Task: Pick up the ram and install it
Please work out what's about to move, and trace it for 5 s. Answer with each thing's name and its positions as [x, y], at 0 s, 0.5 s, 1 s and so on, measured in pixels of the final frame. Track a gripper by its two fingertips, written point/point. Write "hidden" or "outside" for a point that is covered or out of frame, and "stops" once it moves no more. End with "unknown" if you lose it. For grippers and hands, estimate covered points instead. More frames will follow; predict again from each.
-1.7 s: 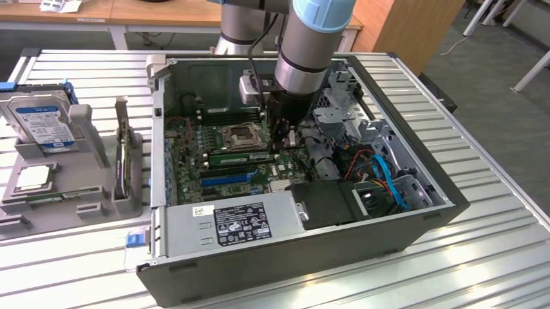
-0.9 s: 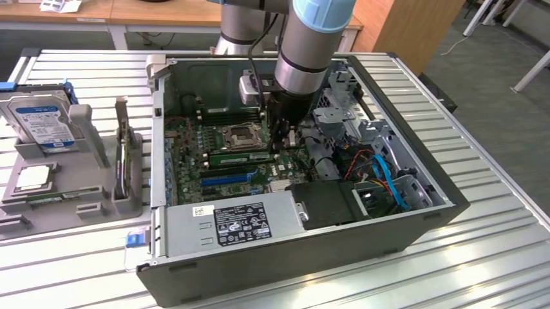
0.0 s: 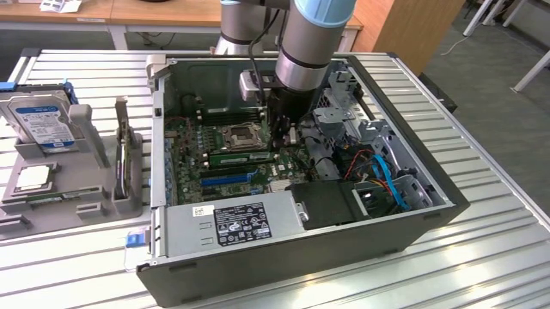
gripper: [272, 151]/[272, 151] [273, 148]/[273, 148] [273, 146]/[273, 146] [274, 144]/[274, 145] [273, 144]/[273, 145] [268, 145]/[268, 145] [262, 145]/[262, 145] [256, 145]/[256, 145] [251, 145]/[251, 145] [245, 145]/[245, 145] [240, 146]/[240, 146]

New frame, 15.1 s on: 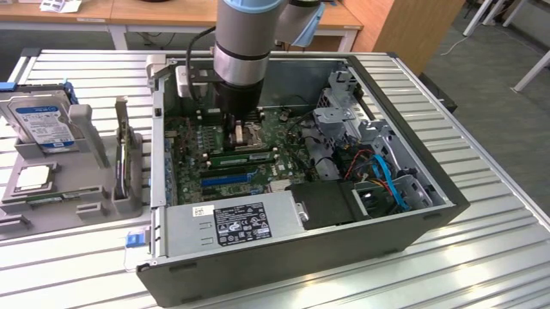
gripper: [228, 150]/[228, 150] [228, 145]/[228, 145] [229, 140]/[229, 140] [229, 135]/[229, 135] [229, 131]/[229, 131] [229, 128]/[229, 129] [230, 128]/[230, 129] [236, 128]/[236, 128] [244, 127]/[244, 128] [250, 127]/[250, 127] [252, 127]/[252, 127]

